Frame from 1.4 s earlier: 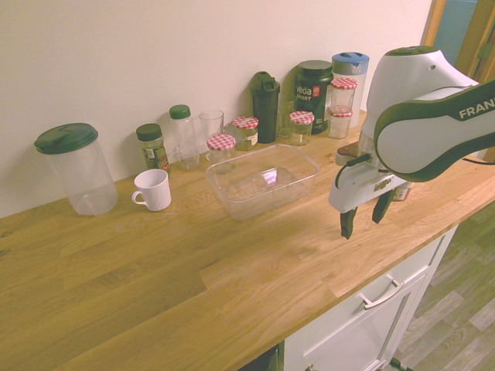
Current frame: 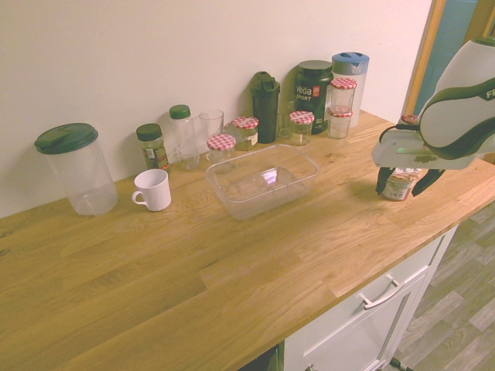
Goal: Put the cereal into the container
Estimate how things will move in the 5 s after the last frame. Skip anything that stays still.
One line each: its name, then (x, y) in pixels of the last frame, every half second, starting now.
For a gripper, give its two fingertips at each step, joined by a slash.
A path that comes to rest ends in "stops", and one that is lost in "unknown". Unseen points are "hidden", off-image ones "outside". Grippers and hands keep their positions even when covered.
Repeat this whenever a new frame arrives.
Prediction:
small cereal cup: (401, 184) (401, 184) (403, 180) (397, 177) (392, 175) (380, 164) (358, 142) (315, 137) (283, 158) (273, 166) (278, 171)
robot gripper: (379, 195)/(414, 196) (383, 193)/(418, 196) (385, 184)/(419, 186) (378, 183)/(411, 182) (374, 181)/(405, 179) (362, 170)/(393, 166) (339, 149)/(372, 144) (298, 144)/(331, 138) (268, 165)/(297, 159) (260, 174)/(289, 167) (265, 181)/(293, 172)

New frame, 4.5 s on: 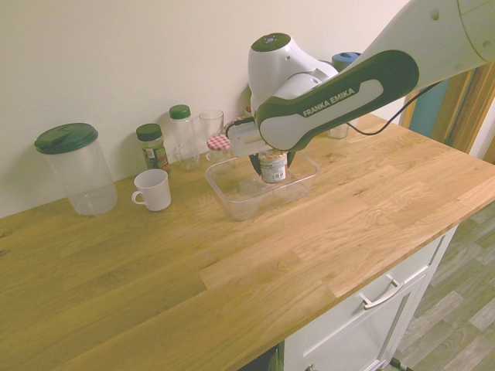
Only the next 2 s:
small cereal cup: (273, 166) (279, 171) (277, 175) (272, 183) (275, 184)
robot gripper: (260, 175)/(288, 167) (266, 182)/(293, 173) (264, 187)/(292, 178) (258, 195)/(289, 187) (258, 198)/(291, 187)

